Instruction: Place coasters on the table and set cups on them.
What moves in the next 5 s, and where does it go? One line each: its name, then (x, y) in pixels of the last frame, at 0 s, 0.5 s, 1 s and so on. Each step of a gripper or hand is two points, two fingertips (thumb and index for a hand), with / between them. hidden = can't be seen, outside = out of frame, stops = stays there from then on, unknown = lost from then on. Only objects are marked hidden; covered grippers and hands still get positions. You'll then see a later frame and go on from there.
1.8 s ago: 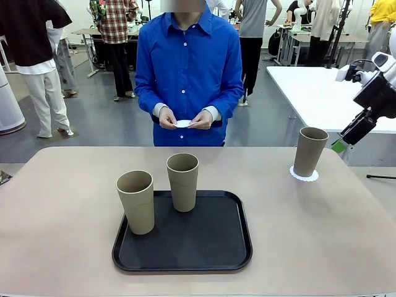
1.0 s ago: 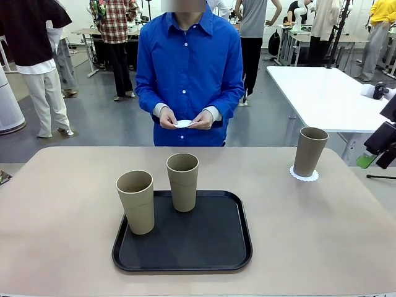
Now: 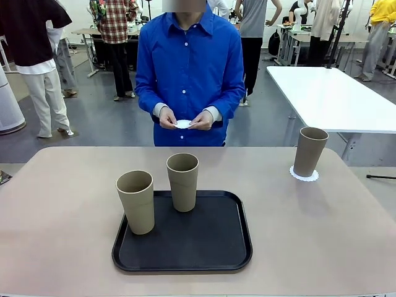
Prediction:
white scalloped paper coaster: (183, 124) (183, 125) (183, 126) (183, 124) (175, 151) (182, 162) (186, 168) stops
white scalloped paper coaster: (184, 124) (184, 125) (185, 125) (191, 124) (197, 112) (199, 112) (195, 115) (180, 120) (176, 122) (179, 123) (187, 123)
hand on the left: (176, 124)/(178, 127) (176, 124)/(177, 128) (176, 125)/(177, 128) (172, 121)/(176, 126) (171, 150)/(170, 155) (174, 152)/(170, 157) (179, 127)/(179, 136) (171, 118)/(173, 123) (168, 120)/(171, 124) (172, 121)/(175, 124) (180, 121)/(183, 124)
hand on the right: (191, 123)/(188, 128) (192, 124)/(188, 129) (193, 124)/(189, 131) (198, 123)/(193, 130) (204, 110)/(197, 114) (205, 110)/(199, 115) (201, 112)/(195, 118) (186, 118)/(181, 122) (183, 120)/(178, 124) (187, 121)/(182, 124) (195, 121)/(190, 125)

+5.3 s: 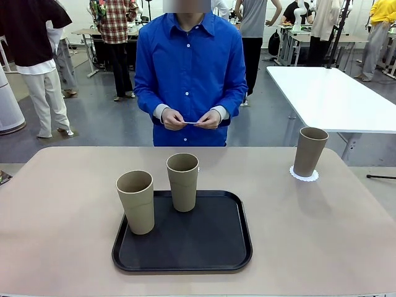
robot's right gripper: outside (345, 106)/(349, 96) (277, 134)/(269, 145) (262, 162)/(255, 175) (264, 158)/(257, 170) (245, 155)/(240, 168) (215, 139)/(211, 155) (210, 160)/(209, 177) (213, 163)/(213, 181) (212, 163)/(212, 180) (207, 171)/(208, 187)

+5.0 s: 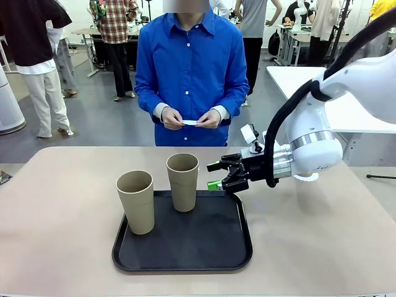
tan plastic cup: (183, 182) (183, 182) (183, 182) (182, 182) (181, 182) (181, 182) (181, 182) (181, 182) (180, 181) (180, 178) (184, 151)
robot's right gripper: (207, 171)/(208, 187) (203, 176)/(204, 194) (194, 182)/(196, 201) (193, 183)/(195, 202) (188, 183)/(190, 202) (187, 182)/(189, 201) (183, 181)/(185, 199) (179, 182)/(181, 200) (171, 186)/(172, 196) (173, 182)/(175, 196) (179, 155)/(178, 168)

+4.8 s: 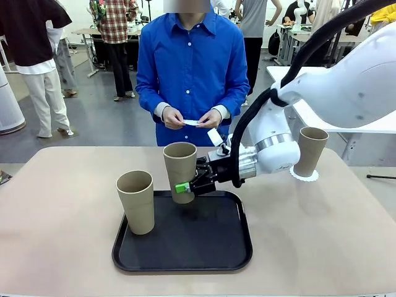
tan plastic cup: (181, 172) (188, 119) (187, 117) (188, 114) (181, 110) (180, 108) (182, 111) (185, 114) (186, 120) (185, 129) (184, 137)
robot's right gripper: (175, 172)/(176, 186) (181, 126)/(180, 140) (181, 123)/(179, 137) (182, 120)/(180, 131) (176, 113)/(173, 121) (175, 111)/(172, 119) (175, 111)/(172, 119) (175, 113)/(174, 121) (181, 125)/(182, 135) (177, 134)/(179, 144) (179, 141)/(180, 151)

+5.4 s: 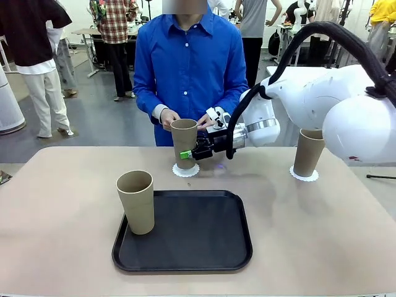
robot's right gripper: (179, 147)/(180, 156) (178, 147)/(179, 156) (178, 148)/(179, 157) (176, 151)/(178, 160) (177, 151)/(179, 160) (177, 154)/(181, 164) (176, 154)/(181, 164) (176, 152)/(181, 163) (178, 153)/(182, 164) stops

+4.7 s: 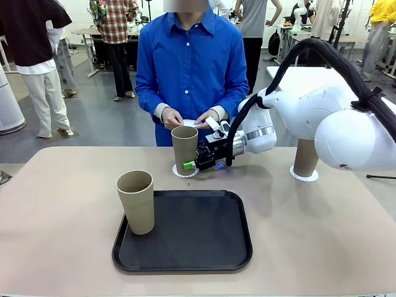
robot's right gripper: (179, 154)/(184, 166) (179, 154)/(184, 166) (179, 153)/(184, 165) (181, 153)/(187, 165) (183, 153)/(189, 165) (188, 150)/(194, 161) (191, 147)/(197, 158) (201, 144)/(206, 155) (215, 138)/(218, 149) (231, 135)/(222, 144) (226, 131)/(210, 139)

